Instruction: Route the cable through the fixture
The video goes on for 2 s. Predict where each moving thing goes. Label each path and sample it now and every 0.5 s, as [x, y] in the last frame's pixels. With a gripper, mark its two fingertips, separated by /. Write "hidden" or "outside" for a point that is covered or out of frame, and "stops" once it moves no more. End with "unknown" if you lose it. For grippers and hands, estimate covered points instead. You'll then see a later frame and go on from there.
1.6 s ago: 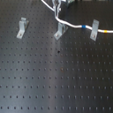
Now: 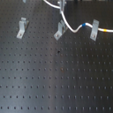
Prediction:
white cable with colored bands: [74, 32] [74, 32] [73, 32] [73, 28] [73, 26]
robot gripper: [61, 13]/[63, 13] [60, 14]/[62, 14] [59, 15]/[61, 15] [59, 19]/[61, 19] [59, 22]/[61, 22]

